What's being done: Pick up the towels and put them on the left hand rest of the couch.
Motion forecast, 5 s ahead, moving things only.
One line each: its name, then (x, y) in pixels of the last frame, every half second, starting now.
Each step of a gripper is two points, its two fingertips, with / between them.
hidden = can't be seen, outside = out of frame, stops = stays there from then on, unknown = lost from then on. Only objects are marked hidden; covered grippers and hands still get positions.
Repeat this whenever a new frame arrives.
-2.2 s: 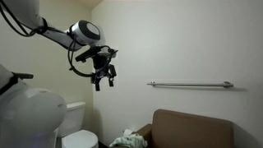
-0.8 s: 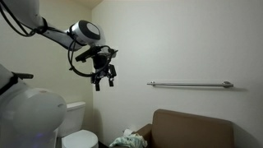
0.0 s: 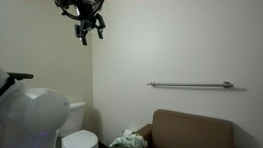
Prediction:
gripper: (101, 38)/(87, 45) (103, 39)/(89, 45) (103, 39)/(89, 45) (108, 46)/(94, 51) (115, 75)/(101, 77) (115, 78)/(102, 80) (123, 90)/(109, 90) (121, 110)/(109, 108) (120, 127)/(109, 123) (122, 127)/(110, 123) (126, 136)/(115, 131)

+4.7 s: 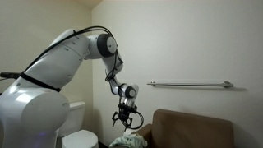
green and white patterned towel: (129, 142) (128, 143) (126, 143) (125, 144) (125, 144) (126, 143) (127, 141) (129, 133) (132, 127) (135, 126) (138, 125)
gripper: (124, 131)/(113, 126) (127, 139)/(117, 134) (125, 144)/(115, 138) outside/(113, 144) (118, 146)/(115, 145) (117, 142)/(117, 142) (122, 135)/(122, 135) (126, 115)/(126, 115) (128, 103)/(128, 103) (135, 98)/(135, 98) (135, 99)/(135, 99)

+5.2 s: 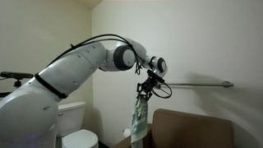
green and white patterned towel: (139, 125) (152, 125) (164, 125) (168, 126) (175, 129) (187, 133) (206, 134) (227, 134) (232, 135) hidden hidden
gripper: (137, 99)/(137, 99) (147, 96)/(147, 96) (160, 94)/(160, 94) (164, 94)/(164, 94) (166, 97)/(166, 97) (178, 99)/(178, 99) (198, 96)/(198, 96) (220, 100)/(220, 100) (223, 101)/(223, 101) (237, 111)/(237, 111) (249, 129)/(249, 129)

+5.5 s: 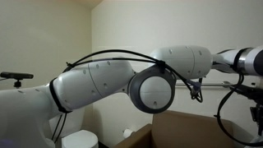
gripper: (261, 137)/(261, 137) (259, 136)/(256, 134) (255, 135)/(245, 128) (256, 134)/(238, 122) (260, 138)/(234, 126) (258, 141)/(231, 131) (254, 143)/(228, 134) outside outside outside outside

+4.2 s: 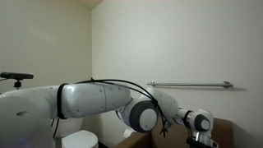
gripper: outside outside outside outside outside outside outside outside outside outside (194, 131)/(194, 131)

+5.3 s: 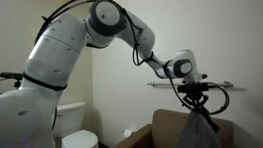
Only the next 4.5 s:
dark grey towel: (198, 139) (212, 133) (218, 122) (240, 104) (248, 124) (253, 135) hidden hidden hidden hidden
gripper: (198, 111)/(198, 111) (206, 100)/(205, 100) (215, 82)/(214, 83) (235, 47)/(234, 47) (245, 80)/(244, 80) outside outside outside/(256, 96) (230, 102)/(211, 97) (192, 132)/(176, 123)

